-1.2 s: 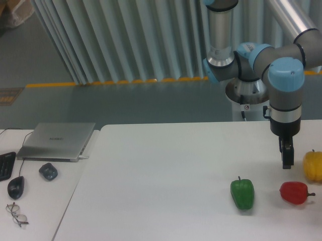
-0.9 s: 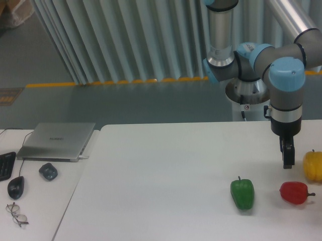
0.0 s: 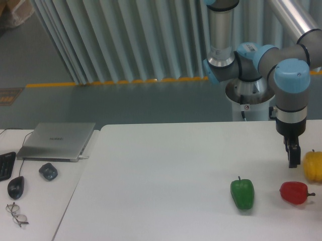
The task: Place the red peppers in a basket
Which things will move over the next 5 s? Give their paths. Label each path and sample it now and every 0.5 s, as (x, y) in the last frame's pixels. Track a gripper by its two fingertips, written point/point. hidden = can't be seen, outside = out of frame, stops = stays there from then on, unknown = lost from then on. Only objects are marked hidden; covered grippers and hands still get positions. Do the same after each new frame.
red bell pepper: (294, 193) (294, 193) (294, 193) (295, 192) (295, 192) (296, 188) (300, 174) hidden hidden hidden hidden
gripper: (292, 166)/(287, 144) (290, 180)/(286, 158) (292, 193)/(290, 170) (299, 198)/(297, 174) (296, 202)/(294, 178) (295, 198)/(294, 184) (298, 179)/(297, 169) outside outside outside outside

